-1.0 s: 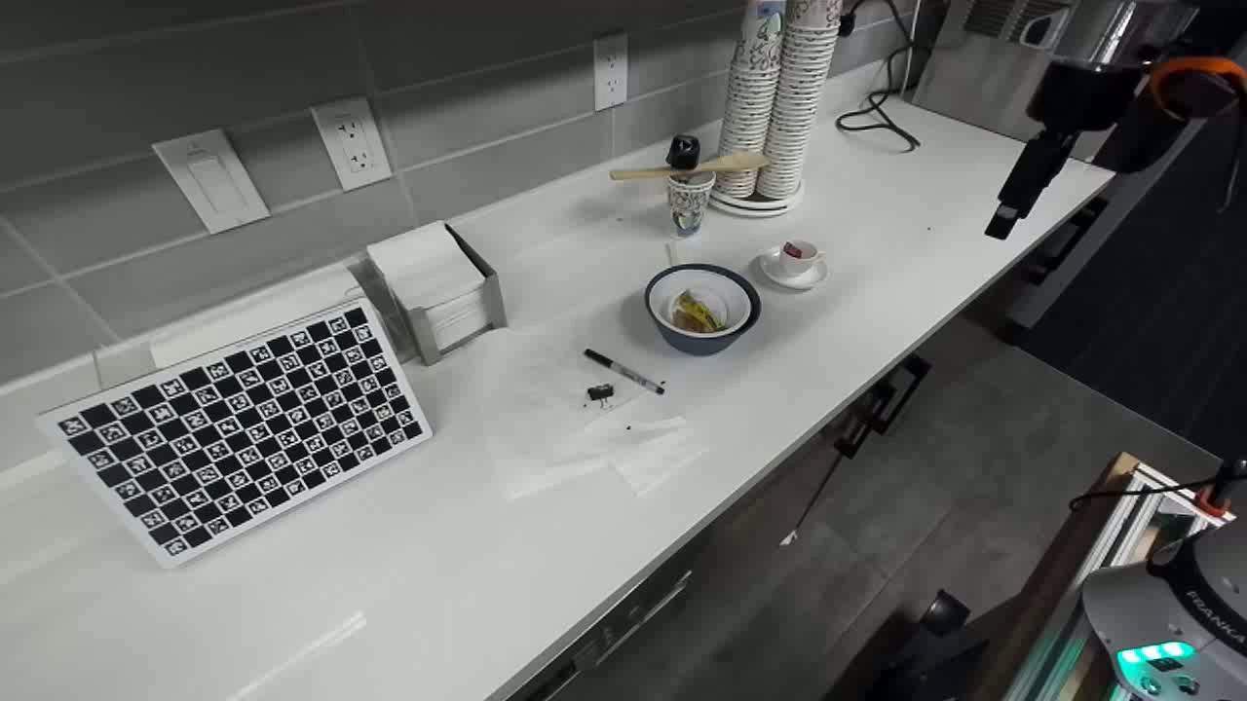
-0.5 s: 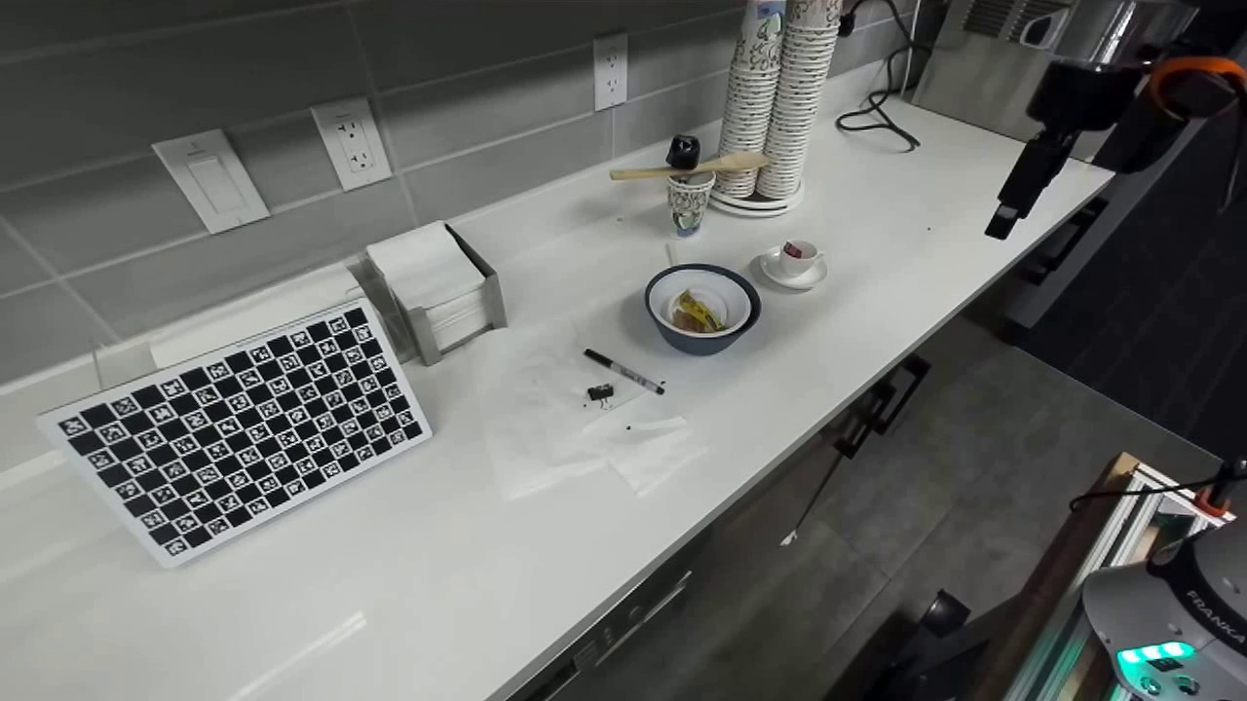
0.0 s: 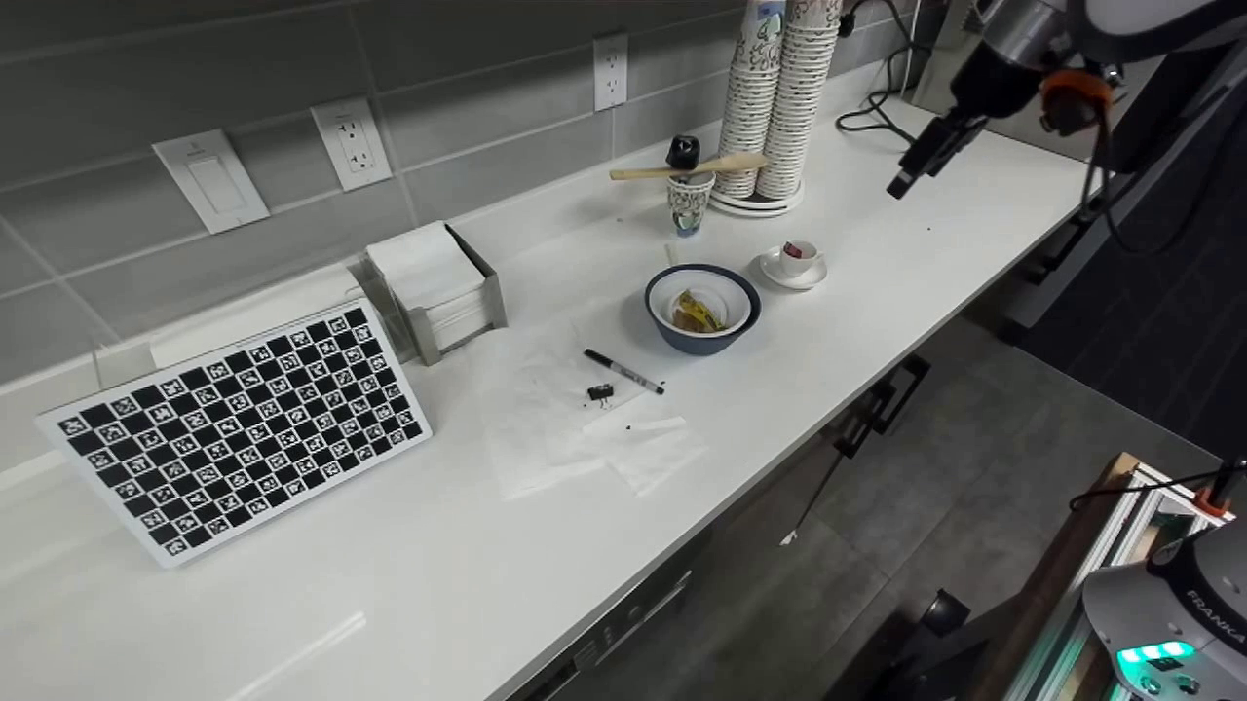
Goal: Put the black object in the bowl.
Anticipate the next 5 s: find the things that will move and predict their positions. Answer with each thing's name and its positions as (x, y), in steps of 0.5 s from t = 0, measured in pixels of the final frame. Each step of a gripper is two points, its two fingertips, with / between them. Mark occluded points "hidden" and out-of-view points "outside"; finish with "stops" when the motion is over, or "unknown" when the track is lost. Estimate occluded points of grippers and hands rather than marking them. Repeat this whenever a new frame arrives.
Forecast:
small black object: (684, 152) (684, 152) (684, 152) (684, 152) (684, 152) (684, 152) (684, 152) (688, 154) (694, 157) (724, 209) (701, 282)
gripper: (929, 173)/(897, 194) (814, 137)/(777, 156) (792, 137)/(755, 154) (766, 136)/(721, 146) (726, 132)/(682, 142) (705, 139)/(662, 150) (692, 153)/(669, 159) (696, 132)/(680, 136) (691, 124)/(675, 128) (762, 224)/(745, 229) (762, 266)/(721, 268)

